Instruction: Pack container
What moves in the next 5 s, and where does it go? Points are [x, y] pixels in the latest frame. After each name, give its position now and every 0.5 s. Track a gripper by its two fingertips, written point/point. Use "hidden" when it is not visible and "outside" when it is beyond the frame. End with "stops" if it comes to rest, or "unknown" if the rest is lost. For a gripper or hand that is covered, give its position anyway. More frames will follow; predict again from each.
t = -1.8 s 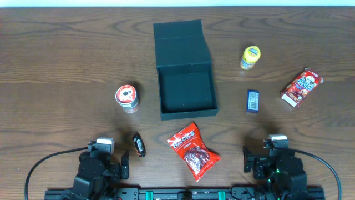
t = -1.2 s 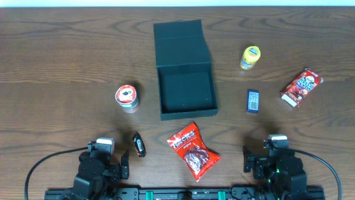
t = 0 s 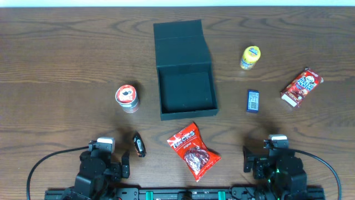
robot's left gripper: [100, 148]/[127, 151] [105, 135]/[132, 139] [104, 130]/[132, 138] [98, 129]/[128, 137] [99, 133]/[129, 140] [99, 133]/[129, 140] [99, 135]/[129, 141] stops
robot's right gripper: [246, 147]/[274, 146] [247, 134]/[276, 133] [241, 126]/[268, 124] [231, 126]/[258, 130] [202, 148]/[226, 136] [187, 167]/[207, 147] [185, 166]/[205, 149] [185, 162]/[204, 147] [184, 161]/[204, 147] [185, 158]/[201, 148] [188, 155]/[196, 150]

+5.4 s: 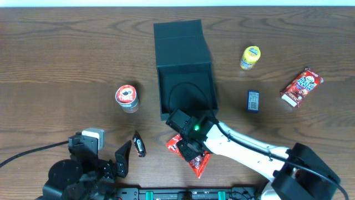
red Hacks candy bag: [191, 151] [184, 141] [192, 107] [198, 91] stops
robot's left gripper: [99, 136]/[129, 142] [99, 137]/[129, 143] [99, 139]/[129, 145] [99, 139]/[129, 145] [99, 139]/[129, 145] [99, 139]/[129, 145] [99, 139]/[129, 145] [99, 139]/[129, 145] [100, 139]/[129, 145] [101, 139]/[131, 144] [106, 126]/[135, 125]
robot's right gripper: [191, 152]/[191, 151] [189, 147]/[189, 147] [195, 103]/[195, 103] [196, 89]/[196, 89] [197, 87]/[197, 87] [197, 86]/[197, 86] [199, 85]/[200, 85] [184, 85]/[210, 88] [195, 79]/[225, 80] [210, 122]/[243, 114] [208, 145]/[239, 137]

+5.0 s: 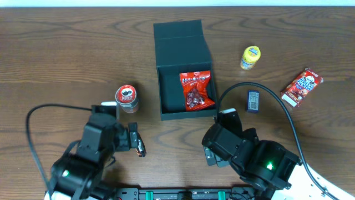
robot's left gripper: [106, 126]/[135, 125] [116, 120]/[142, 119] [119, 107]/[143, 104] [116, 100]/[140, 96] [118, 97]/[142, 94] [122, 97]/[140, 94] [122, 96]/[139, 94] [125, 96]/[136, 94] [122, 97]/[142, 94] [121, 98]/[145, 95] [125, 98]/[143, 96]
robot's right gripper: [208, 145]/[239, 137] [210, 143]/[241, 136] [211, 140]/[243, 134] [212, 139]/[244, 133] stops

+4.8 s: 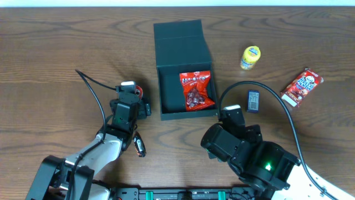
small Pringles can: [133, 98] [131, 97] [130, 97] [130, 97] [130, 96] [144, 87] [164, 84] [171, 97] [172, 99] [168, 94] [167, 91]
robot's left gripper: [123, 98]/[144, 96] [126, 98]/[142, 96] [127, 98]/[141, 96] [127, 98]/[141, 96] [127, 98]/[140, 97] [131, 81]/[146, 81] [157, 84]/[171, 85] [166, 97]/[178, 98] [167, 100]/[178, 101] [161, 100]/[186, 102] [168, 67]/[192, 75]
robot's right gripper: [212, 137]/[244, 131] [212, 137]/[244, 131] [212, 137]/[244, 131] [212, 137]/[244, 131] [212, 136]/[244, 130] [221, 131]/[254, 127] [231, 126]/[266, 128] [233, 128]/[267, 129] stops

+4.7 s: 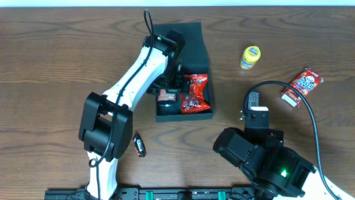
robot's left gripper: [160, 93]/[185, 95] [171, 61]/[193, 72] [170, 68]/[191, 78] [169, 70]/[190, 80] [166, 75]/[187, 84] [166, 82]/[187, 91] [165, 82]/[187, 90] [163, 71]/[186, 81] [120, 59]/[154, 72] [94, 87]/[131, 98] [94, 88]/[130, 99]
robot's right gripper: [232, 130]/[266, 131] [233, 131]/[267, 132] [233, 131]/[267, 132] [233, 131]/[267, 132] [233, 131]/[267, 132] [233, 131]/[267, 132] [233, 131]/[267, 132] [234, 130]/[268, 132] [237, 122]/[271, 127] [244, 86]/[272, 95] [237, 84]/[262, 84]

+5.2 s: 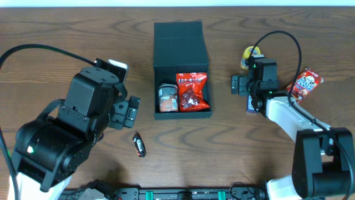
robot's left gripper: [94, 88]/[130, 99] [97, 90]/[132, 101] [101, 85]/[136, 95] stops
robot's right gripper: [235, 78]/[260, 77] [240, 69]/[265, 69] [240, 66]/[264, 66] [248, 61]/[261, 61] [248, 63]/[259, 63] [251, 63]/[256, 63] [252, 59]/[252, 59] [239, 65]/[265, 65] [233, 66]/[258, 66] [243, 54]/[267, 56] [241, 53]/[264, 55]

